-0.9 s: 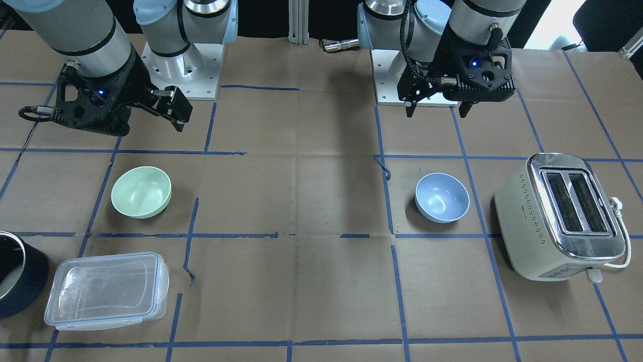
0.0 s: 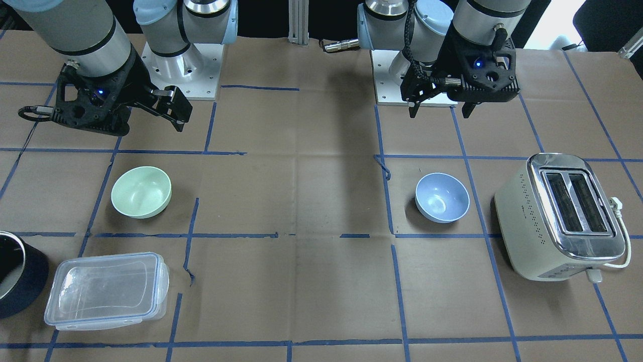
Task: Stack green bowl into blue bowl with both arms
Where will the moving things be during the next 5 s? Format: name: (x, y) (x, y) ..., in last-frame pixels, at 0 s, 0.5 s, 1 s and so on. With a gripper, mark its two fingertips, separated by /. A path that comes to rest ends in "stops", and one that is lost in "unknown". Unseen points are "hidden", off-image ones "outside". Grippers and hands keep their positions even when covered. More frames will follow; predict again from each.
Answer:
blue bowl: (442, 197) (442, 197) (442, 197) (442, 199) (443, 201) (443, 202) (437, 203) (389, 204) (340, 204) (298, 225) (293, 228)
robot's left gripper: (470, 118)/(422, 118) (477, 139)/(433, 139) (460, 179)/(420, 179) (438, 193)/(404, 192) (429, 200)/(401, 200) (420, 202)/(412, 202) (412, 201)/(410, 201) (386, 198)/(384, 198) (308, 196)/(306, 195) (276, 211)/(273, 210) (286, 212)/(264, 208)
robot's right gripper: (180, 127)/(131, 118) (180, 127)/(131, 118) (181, 127)/(131, 118) (181, 127)/(131, 118) (176, 128)/(127, 120) (115, 136)/(66, 132) (89, 161)/(44, 160) (108, 180)/(68, 181) (130, 185)/(94, 185) (136, 185)/(101, 185) (121, 191)/(109, 191)

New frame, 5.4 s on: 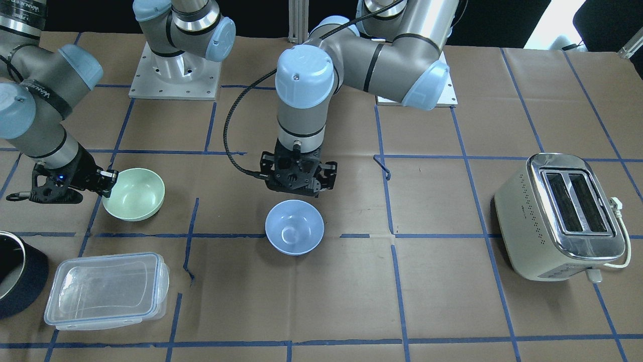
green bowl: (134, 194) (127, 185) (168, 187) (241, 197) (282, 207) (288, 217) (294, 226) stops
robot's left gripper: (329, 180)/(293, 174) (397, 127)/(356, 122) (420, 119)/(374, 117) stops
robot's right gripper: (104, 193)/(102, 193) (98, 184)/(97, 184) (121, 182)/(119, 182) (204, 190)/(203, 190) (263, 205)/(261, 205) (270, 219)/(269, 219) (268, 222)/(263, 221) (264, 216)/(235, 210) (234, 183)/(190, 175) (168, 141)/(117, 136) (174, 127)/(123, 122)

